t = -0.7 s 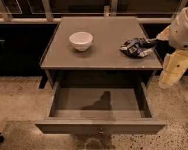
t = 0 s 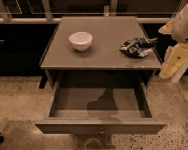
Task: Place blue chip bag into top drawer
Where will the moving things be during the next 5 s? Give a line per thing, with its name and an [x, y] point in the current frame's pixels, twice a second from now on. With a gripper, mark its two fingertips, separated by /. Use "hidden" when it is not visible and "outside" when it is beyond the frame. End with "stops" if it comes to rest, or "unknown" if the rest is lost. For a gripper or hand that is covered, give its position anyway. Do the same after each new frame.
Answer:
blue chip bag: [139, 47] [139, 47] [139, 47] [139, 47] [138, 48] [137, 48] [136, 49] [134, 49] [134, 55] [134, 65] [134, 77]
robot gripper: [163, 77]/[159, 31] [154, 70]/[152, 30] [144, 63]/[144, 29] [134, 58]/[136, 30] [129, 55]/[130, 36] [128, 52]/[128, 41] [127, 51]/[126, 43] [126, 49]/[125, 45] [125, 54]/[124, 51] [124, 63]/[123, 60] [124, 73]/[123, 71]

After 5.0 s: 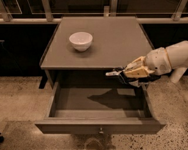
blue chip bag: [134, 77] [134, 86] [132, 92] [130, 95] [128, 98] [127, 99] [126, 100] [125, 103] [123, 105] stops
robot gripper: [124, 73]/[123, 71] [123, 82]/[122, 79] [122, 88]/[121, 85] [120, 92]/[119, 89] [118, 96]/[117, 94] [118, 98]/[117, 95] [117, 98]/[116, 96] [119, 104]/[117, 91] [122, 109]/[119, 85] [126, 108]/[122, 82] [134, 105]/[128, 80]

